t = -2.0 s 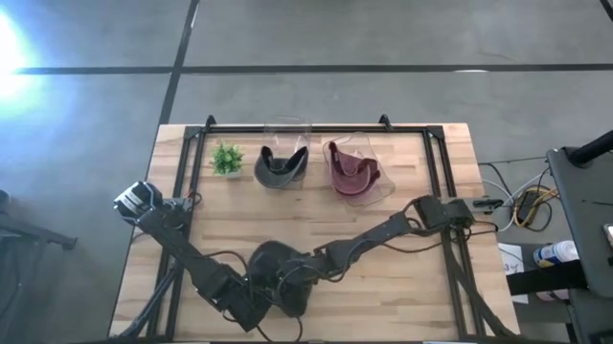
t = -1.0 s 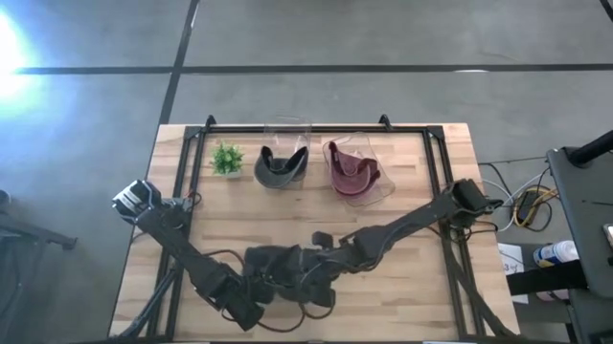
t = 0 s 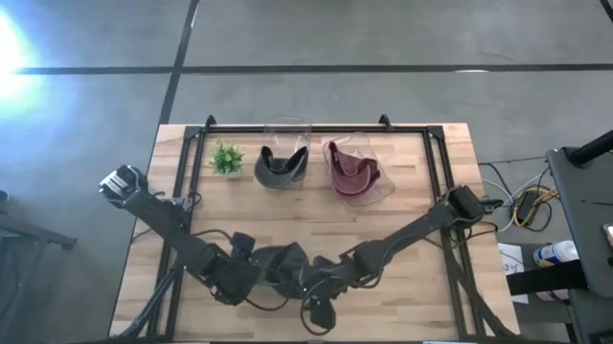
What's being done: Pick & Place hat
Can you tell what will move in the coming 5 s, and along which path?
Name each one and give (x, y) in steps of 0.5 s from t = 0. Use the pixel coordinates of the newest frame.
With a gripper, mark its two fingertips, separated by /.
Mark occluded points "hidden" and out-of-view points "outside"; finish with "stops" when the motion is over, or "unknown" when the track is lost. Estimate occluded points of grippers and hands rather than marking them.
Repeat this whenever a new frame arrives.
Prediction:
dark gray baseball cap: (280, 269) (272, 267) (265, 269) (265, 269) (265, 269) (265, 269) (271, 254) (275, 198) (280, 130) (292, 138) (283, 148)
robot's left gripper: (251, 263)/(247, 276) (275, 276)/(273, 290) (249, 251)/(253, 264) (225, 257)/(233, 262) (232, 268)/(238, 272) (243, 270)/(248, 275) (251, 279)/(252, 279) (263, 222)/(263, 222) (262, 142)/(262, 142) (278, 147)/(278, 147) (265, 149)/(265, 149)
robot's right gripper: (305, 308)/(306, 297) (300, 278)/(304, 269) (309, 253)/(315, 245) (309, 253)/(315, 245) (311, 256)/(316, 248) (311, 256)/(316, 248) (316, 255)/(320, 248) (335, 233)/(337, 229) (358, 222)/(358, 221) (358, 218)/(359, 217) (356, 211)/(357, 210)

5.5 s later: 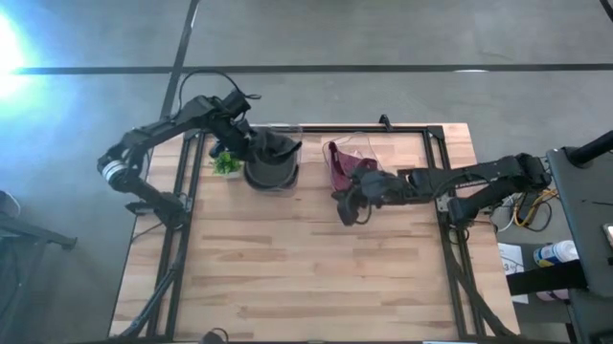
robot's left gripper: (255, 162)/(255, 162) (259, 162)/(261, 162) (256, 156)/(261, 155) (254, 151)/(259, 151) (254, 139)/(259, 141) (262, 148)/(263, 152) (254, 193)/(254, 199) (253, 199)/(252, 203) (253, 191)/(252, 195) (253, 188)/(253, 192) (248, 190)/(247, 196)
robot's right gripper: (332, 197)/(333, 196) (332, 195)/(333, 194) (331, 196)/(334, 193) (330, 197)/(335, 192) (341, 194)/(344, 186) (380, 192)/(379, 184) (381, 212)/(379, 206) (393, 201)/(391, 195) (387, 207)/(386, 201) (382, 216)/(382, 210) (381, 219)/(381, 214)

